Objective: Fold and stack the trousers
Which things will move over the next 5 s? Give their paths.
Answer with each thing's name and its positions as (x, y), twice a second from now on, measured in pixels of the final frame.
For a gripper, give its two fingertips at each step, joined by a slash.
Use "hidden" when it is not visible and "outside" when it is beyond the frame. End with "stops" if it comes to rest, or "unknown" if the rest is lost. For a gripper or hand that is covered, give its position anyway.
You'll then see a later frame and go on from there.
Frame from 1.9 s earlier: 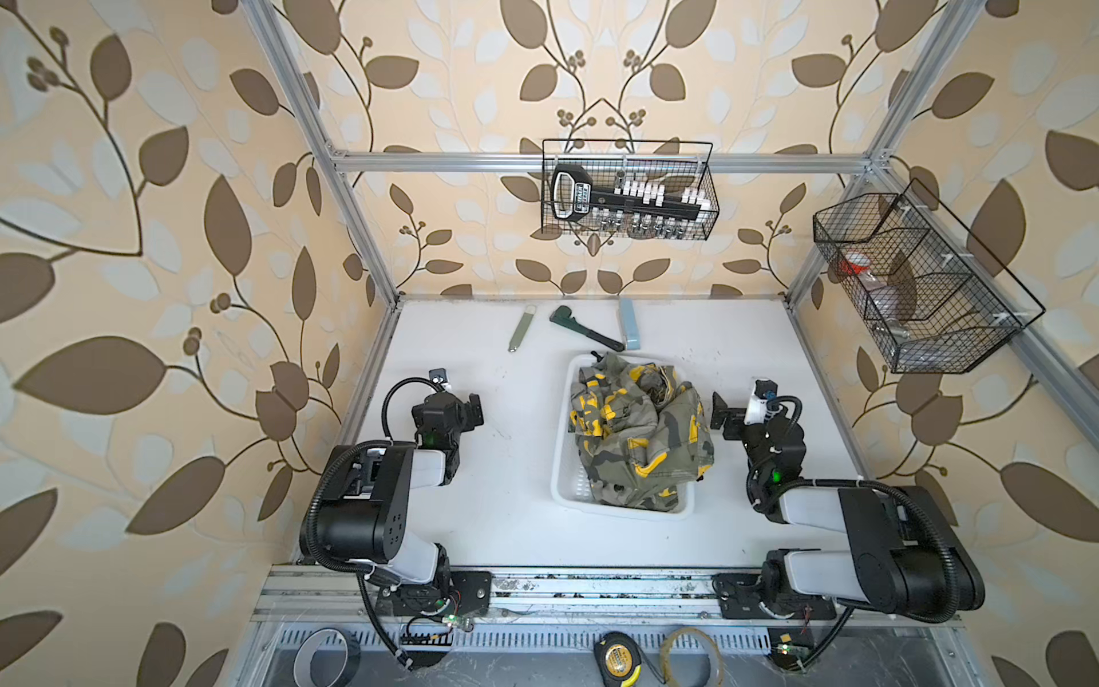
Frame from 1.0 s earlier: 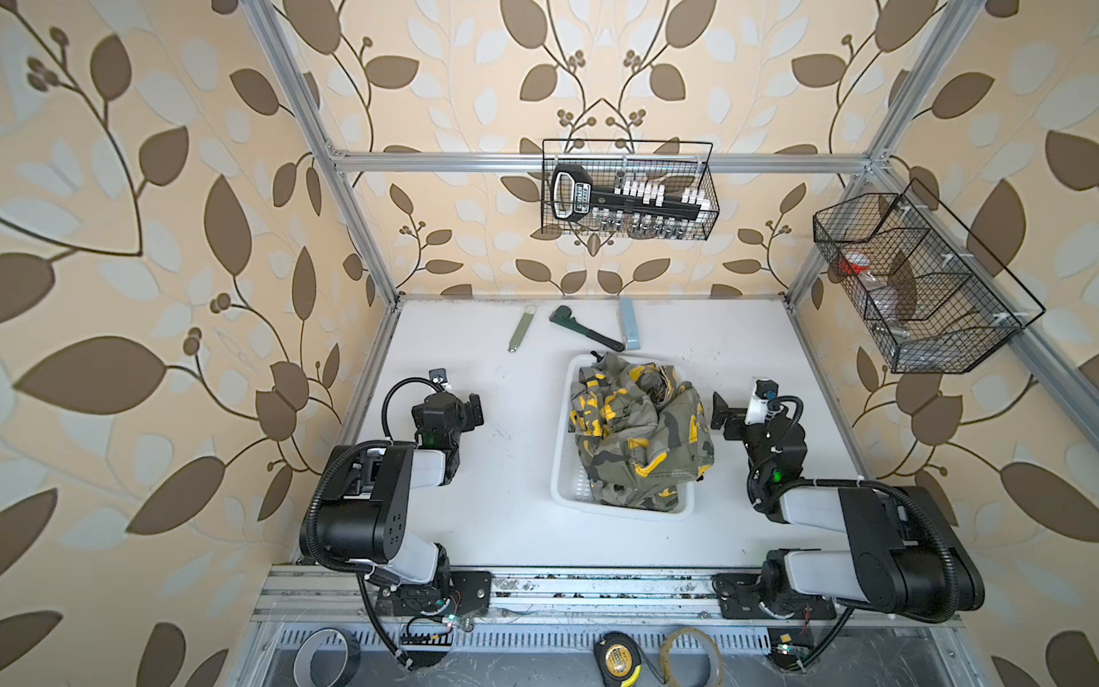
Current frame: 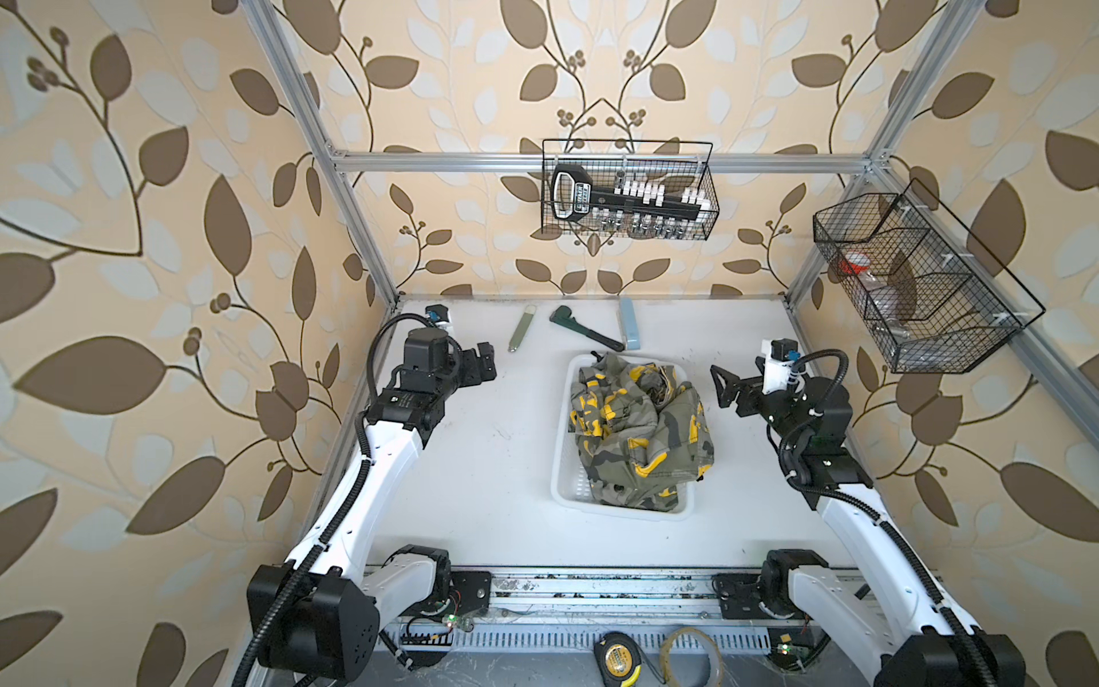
camouflage trousers: (637, 431) (637, 431) (637, 431) (638, 434) (632, 426) (600, 418) (555, 413) (542, 412) (547, 408) (543, 401) (518, 402)
white plastic basket: (623, 435) (623, 435) (623, 435) (623, 435) (622, 436) (599, 434) (562, 430) (555, 429) (586, 429) (655, 420) (710, 400)
robot's left gripper: (449, 357)/(493, 350) (552, 400)/(594, 401) (603, 429)/(644, 439) (627, 438)/(638, 440) (629, 398)/(631, 398) (555, 333)/(557, 333) (528, 335)/(530, 335) (519, 341)/(521, 342) (499, 340)/(502, 340) (450, 324)/(452, 325) (386, 328)/(389, 328)
robot's right gripper: (712, 368)/(753, 360) (699, 402)/(733, 395) (698, 407)/(732, 402) (699, 406)/(733, 402) (702, 402)/(737, 406) (690, 404)/(722, 411) (647, 417)/(675, 421) (603, 425)/(621, 425) (636, 422)/(642, 423) (714, 422)/(719, 424) (778, 422)/(783, 425)

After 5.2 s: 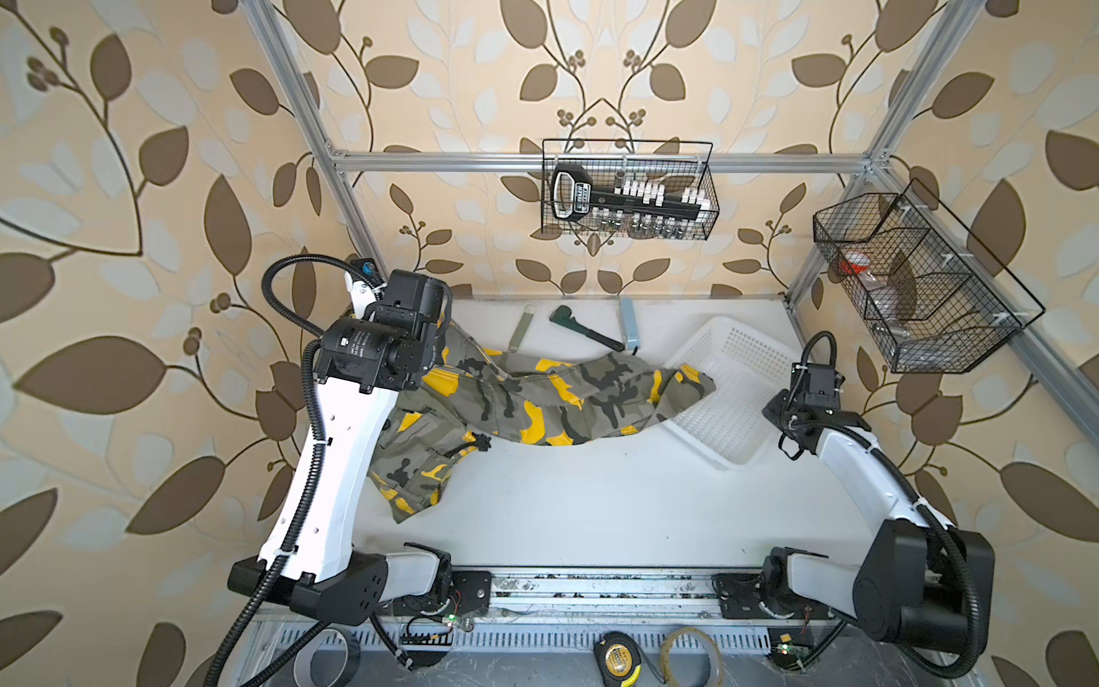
camouflage trousers: (507, 404) (484, 421) (522, 443) (548, 453) (555, 462) (555, 462) (555, 458) (558, 438) (560, 419) (567, 418) (578, 440)
white plastic basket: (725, 392) (744, 361) (733, 330) (731, 314) stops
robot's left gripper: (357, 338)/(360, 337) (410, 362)/(412, 361) (543, 394)/(544, 393) (584, 409)/(592, 409) (528, 398)/(569, 407) (447, 413)/(490, 413) (472, 424)/(484, 422) (475, 361)/(476, 361) (419, 312)/(420, 311) (497, 393)/(498, 393) (511, 397)/(512, 397)
robot's right gripper: (784, 413)/(788, 417) (796, 393)/(799, 397) (769, 360)/(770, 366) (744, 332)/(749, 351) (697, 359)/(719, 374) (626, 432)/(652, 431) (613, 452)/(621, 451) (617, 381)/(618, 380) (632, 328)/(633, 327) (664, 403)/(665, 403) (666, 413)/(668, 412)

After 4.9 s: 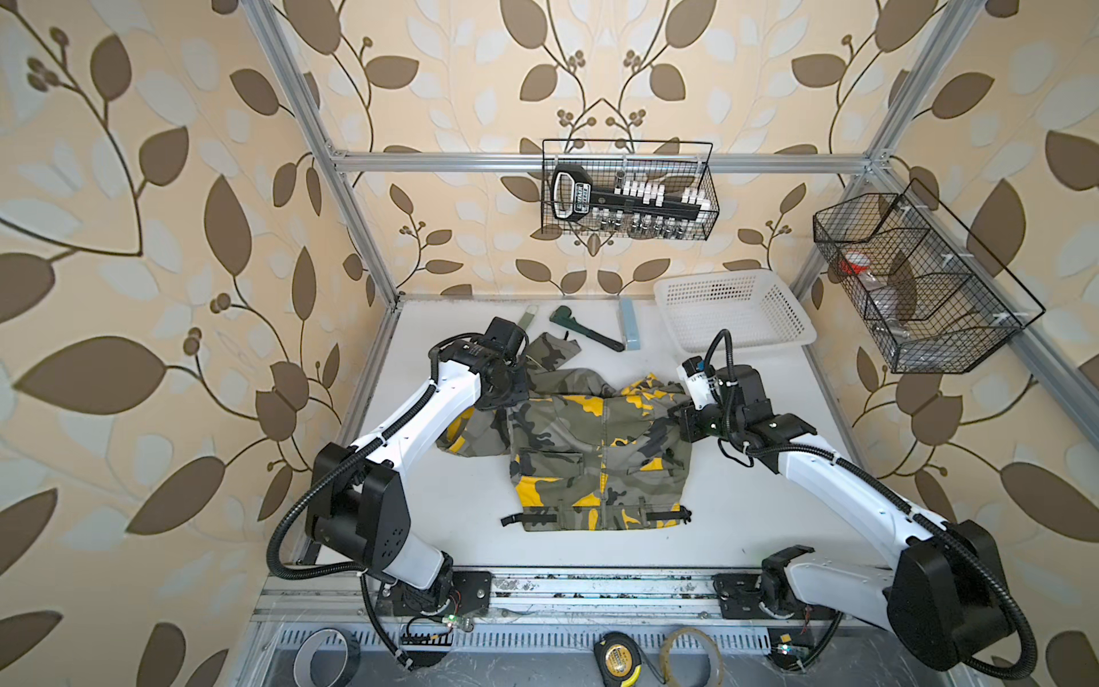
camouflage trousers: (579, 441) (574, 433) (586, 436) (587, 436) (587, 436) (587, 427) (590, 423) (588, 419) (559, 404) (529, 388) (569, 412)
robot's left gripper: (509, 397)/(510, 397) (524, 384)/(525, 384) (540, 388)/(541, 387) (539, 390)/(540, 390) (531, 393)/(542, 390) (474, 386)/(511, 387) (440, 425)/(476, 430) (467, 426)/(472, 426) (434, 366)/(435, 366) (345, 346)/(346, 346) (474, 364)/(475, 364)
robot's right gripper: (669, 413)/(670, 412) (637, 408)/(666, 385) (566, 501)/(582, 457) (529, 541)/(536, 496) (534, 513)/(537, 504) (551, 472)/(551, 470) (637, 407)/(638, 406) (662, 406)/(663, 406) (662, 392)/(663, 391) (673, 371)/(674, 370) (748, 384)/(749, 383)

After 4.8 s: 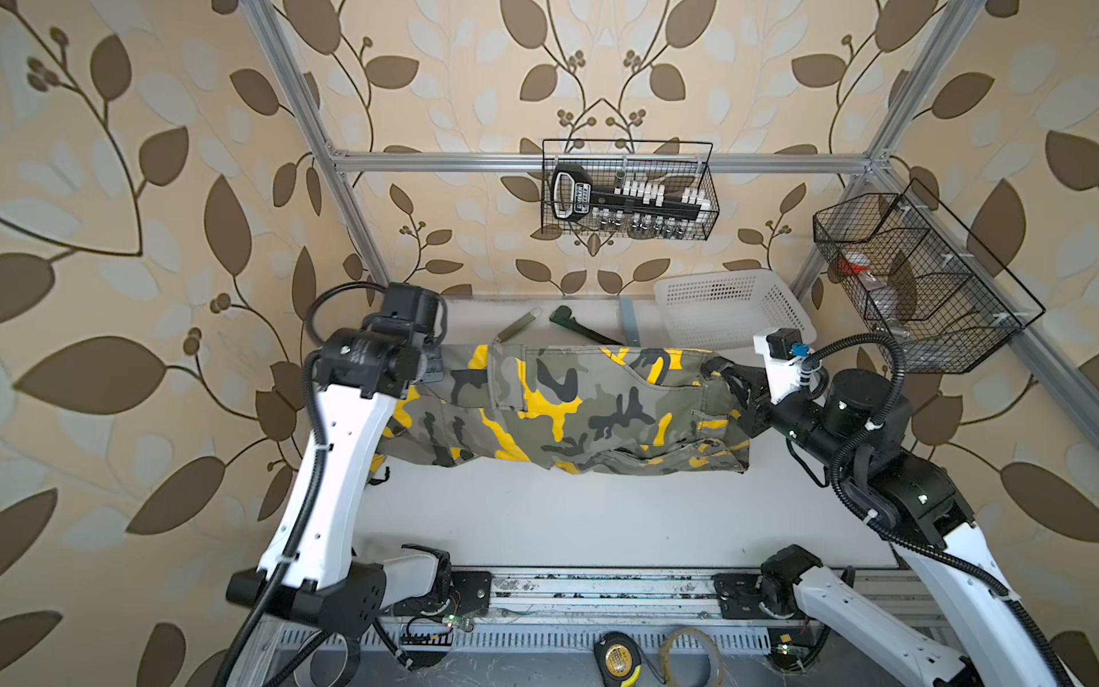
camouflage trousers: (561, 409) (581, 417) (601, 426) (604, 423) (604, 419) (604, 419) (604, 418) (603, 416) stops
robot's left gripper: (410, 362)/(411, 361) (517, 371)/(517, 371) (537, 369)/(541, 370) (517, 380)/(540, 383) (454, 388)/(479, 383) (450, 416)/(477, 412) (461, 453)/(490, 447) (466, 452)/(467, 452) (456, 397)/(457, 397) (437, 378)/(438, 378) (404, 365)/(433, 368)
robot's right gripper: (723, 368)/(724, 368) (766, 400)/(767, 400) (775, 395)/(776, 395) (770, 399)/(771, 399) (770, 380)/(780, 380) (764, 363)/(796, 364) (702, 413)/(732, 413) (671, 448)/(702, 446) (657, 458)/(689, 456) (668, 468)/(700, 468) (657, 450)/(690, 444)

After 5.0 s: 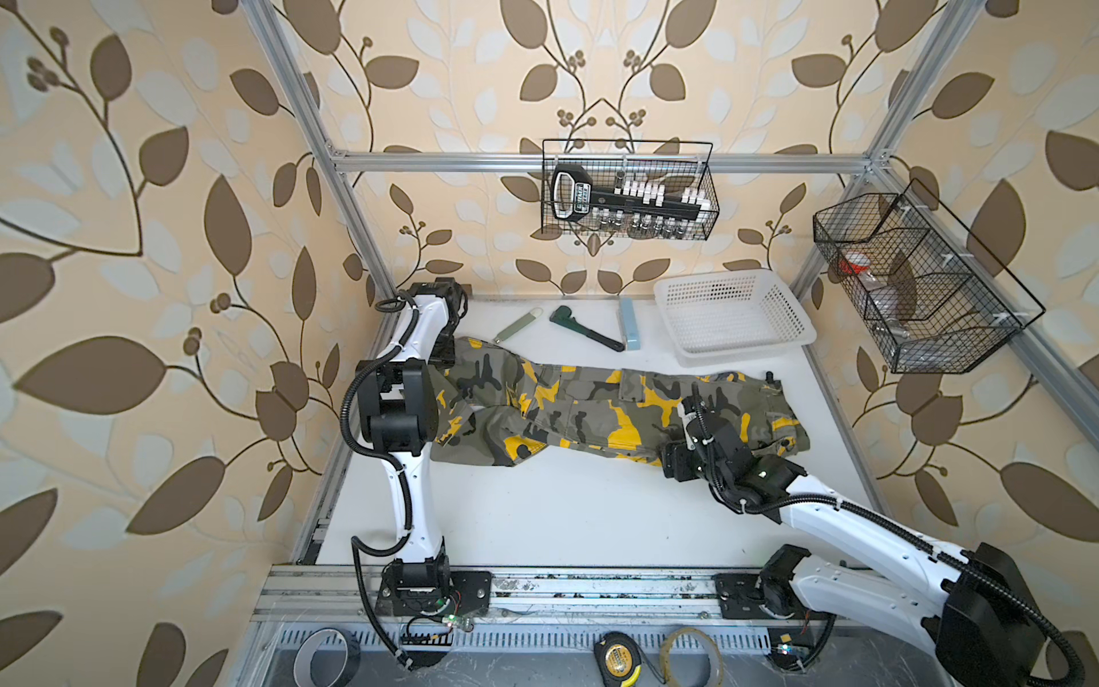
camouflage trousers: (596, 410) (596, 410) (596, 410) (596, 410) (599, 416) (599, 427) (599, 438) (599, 450) stops
robot's left gripper: (404, 365)/(433, 368) (406, 378)/(446, 366) (446, 425)/(480, 415) (449, 421)/(473, 421) (444, 409)/(445, 409) (397, 371)/(397, 370) (395, 396)/(402, 393) (395, 403)/(419, 391) (410, 422)/(424, 405) (414, 417)/(423, 403) (414, 405)/(418, 399)
robot's right gripper: (658, 450)/(690, 444) (619, 456)/(641, 428) (611, 462)/(622, 431) (615, 462)/(624, 437) (621, 455)/(623, 449) (645, 473)/(646, 469) (655, 490)/(659, 479) (635, 467)/(648, 440) stops

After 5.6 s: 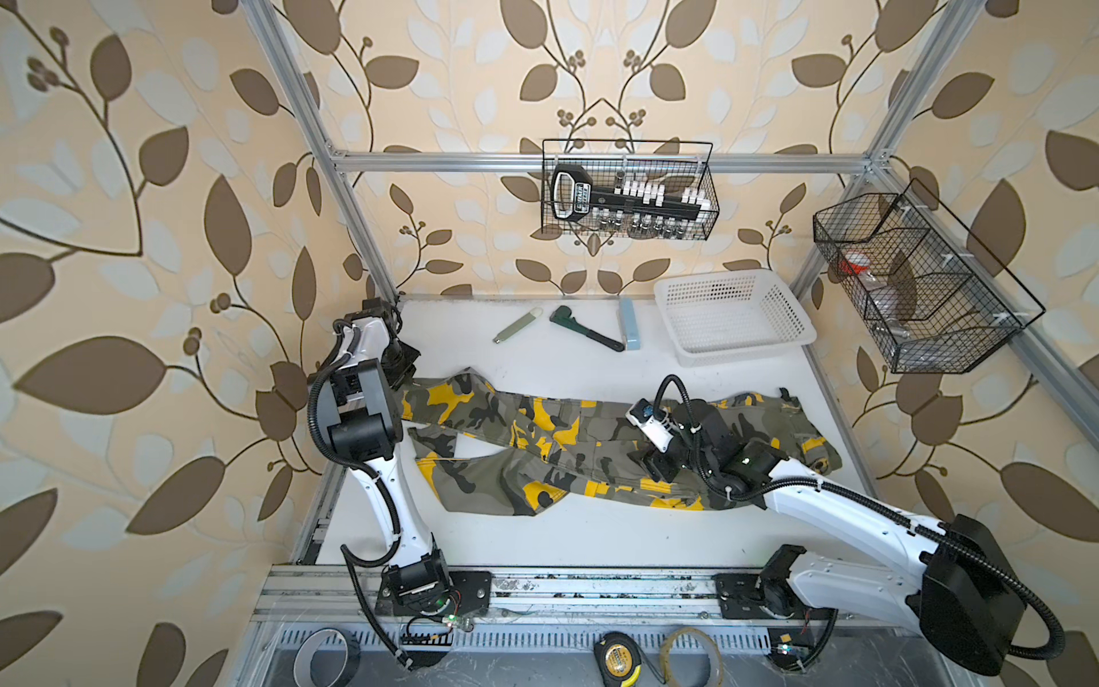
robot's left gripper: (406, 381)/(407, 381) (396, 360)/(396, 360) (391, 358)/(409, 345) (403, 386)/(423, 373) (411, 406)/(428, 395) (406, 415)/(424, 405) (402, 413)/(424, 402) (447, 406)/(469, 394) (471, 411)/(492, 401) (467, 405)/(488, 395) (458, 387)/(481, 378)
robot's right gripper: (629, 455)/(648, 431) (636, 446)/(657, 424) (639, 433)/(661, 415) (601, 433)/(621, 418) (586, 425)/(607, 413) (595, 414)/(615, 404) (597, 408)/(620, 397) (678, 405)/(706, 402) (712, 418)/(738, 423) (707, 397)/(731, 404) (714, 374)/(740, 380)

